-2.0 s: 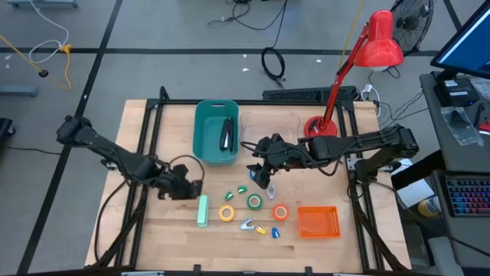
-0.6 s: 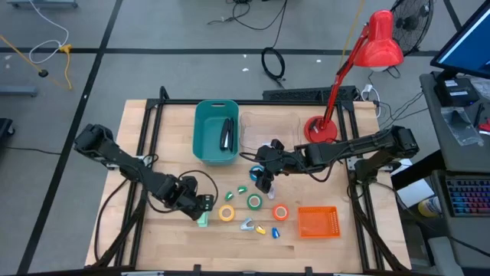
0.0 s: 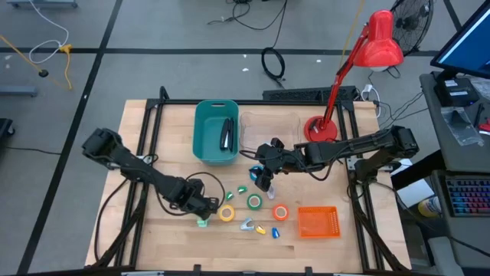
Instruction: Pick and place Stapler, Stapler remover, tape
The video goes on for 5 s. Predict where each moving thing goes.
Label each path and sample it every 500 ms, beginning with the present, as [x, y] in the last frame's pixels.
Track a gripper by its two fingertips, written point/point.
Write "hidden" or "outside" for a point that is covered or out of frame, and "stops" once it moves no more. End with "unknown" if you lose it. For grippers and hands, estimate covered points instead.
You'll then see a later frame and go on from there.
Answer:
mint green stapler: [203, 211] [202, 211] [202, 204] [202, 189] [210, 129] [216, 118] [214, 122] [214, 128] [215, 132] stops
robot's left gripper: [197, 208]/[207, 209] [200, 207]/[208, 208] [201, 207]/[207, 209] [202, 183]/[207, 183] [208, 122]/[212, 122] [215, 116]/[219, 115] [216, 118]/[221, 118] [212, 123]/[217, 123] [214, 128]/[220, 129] stops

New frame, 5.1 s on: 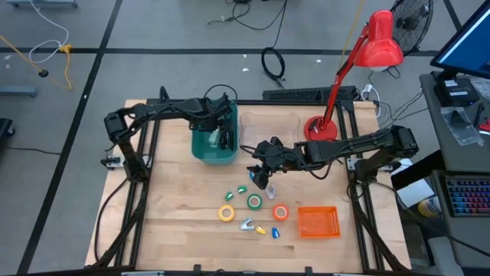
robot's left gripper: [212, 129]/[223, 129] [219, 117]/[229, 117] [224, 111]/[231, 115] [231, 131]/[236, 139] [225, 154]/[227, 161] [203, 166]/[203, 175] [195, 171]/[195, 179] [197, 166]/[197, 175] [198, 160]/[199, 169] [193, 153]/[194, 162] [194, 159]/[193, 166]
robot's right gripper: [247, 167]/[252, 157] [247, 167]/[252, 157] [247, 167]/[252, 157] [247, 167]/[252, 157] [251, 177]/[256, 167] [253, 178]/[258, 168] [253, 175]/[259, 164] [266, 164]/[272, 154] [277, 169]/[279, 161] [284, 165]/[285, 157] [279, 169]/[281, 161]

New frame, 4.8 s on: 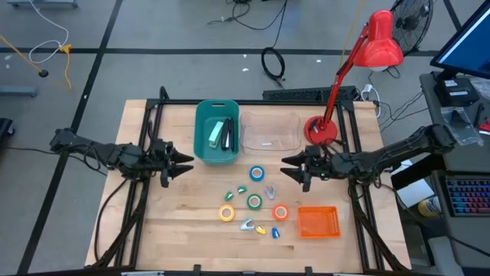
robot's left gripper: [194, 159]/[193, 166] [194, 159]/[193, 166] [194, 158]/[193, 166] [194, 161]/[193, 169] [194, 164]/[193, 172] [194, 164]/[193, 173] [194, 168]/[191, 177] stops
robot's right gripper: [280, 169]/[281, 160] [280, 169]/[281, 161] [280, 168]/[281, 160] [272, 179]/[274, 168] [267, 198]/[268, 186] [275, 228]/[275, 217] [275, 237]/[278, 228] [270, 239]/[274, 231] [275, 235]/[282, 230] [270, 232]/[278, 229] [266, 232]/[275, 228]

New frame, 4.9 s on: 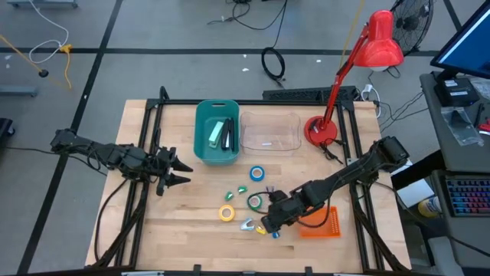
robot's right gripper: [268, 230]/[278, 226] [267, 234]/[277, 229] [269, 233]/[279, 229] [271, 234]/[282, 229] [269, 236]/[279, 231] [268, 235]/[278, 231] [268, 236]/[278, 231] [268, 236]/[278, 232] [270, 239]/[280, 235] stops

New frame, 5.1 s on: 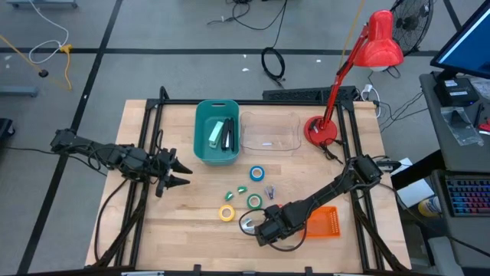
small blue staple remover: hidden hidden hidden [243, 207] [220, 175] [217, 171] [217, 170] [217, 170] [218, 167] [219, 161] [219, 154]
robot's left gripper: [192, 173]/[190, 183] [192, 173]/[190, 183] [193, 173]/[190, 182] [193, 170]/[189, 178] [198, 166]/[194, 174] [208, 166]/[204, 172] [219, 165]/[215, 172] [224, 168]/[220, 175] [224, 170]/[221, 175] [223, 170]/[222, 172] [226, 156]/[225, 158]
robot's right gripper: [274, 240]/[279, 238] [275, 240]/[277, 239] [271, 240]/[274, 239] [238, 212]/[239, 211] [219, 178]/[220, 176] [217, 176]/[217, 174] [216, 178]/[217, 176] [216, 178]/[217, 177] [216, 178]/[217, 177] [216, 181]/[218, 178] [221, 199]/[222, 192]

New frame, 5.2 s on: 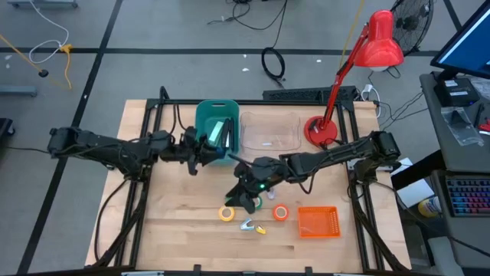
small blue staple remover: [220, 151] [220, 146] hidden hidden hidden hidden hidden [207, 132] hidden hidden [207, 132]
robot's left gripper: [226, 151]/[226, 153] [226, 144]/[226, 146] [222, 133]/[223, 134] [217, 121]/[218, 122] [214, 119]/[215, 121] [211, 126]/[211, 128] [212, 127]/[212, 129] [211, 124]/[213, 131] [212, 115]/[216, 122] [220, 156]/[221, 166] [231, 182]/[233, 191]
robot's right gripper: [226, 204]/[228, 197] [243, 194]/[244, 183] [264, 160]/[267, 149] [284, 154]/[285, 145] [298, 150]/[297, 142] stops

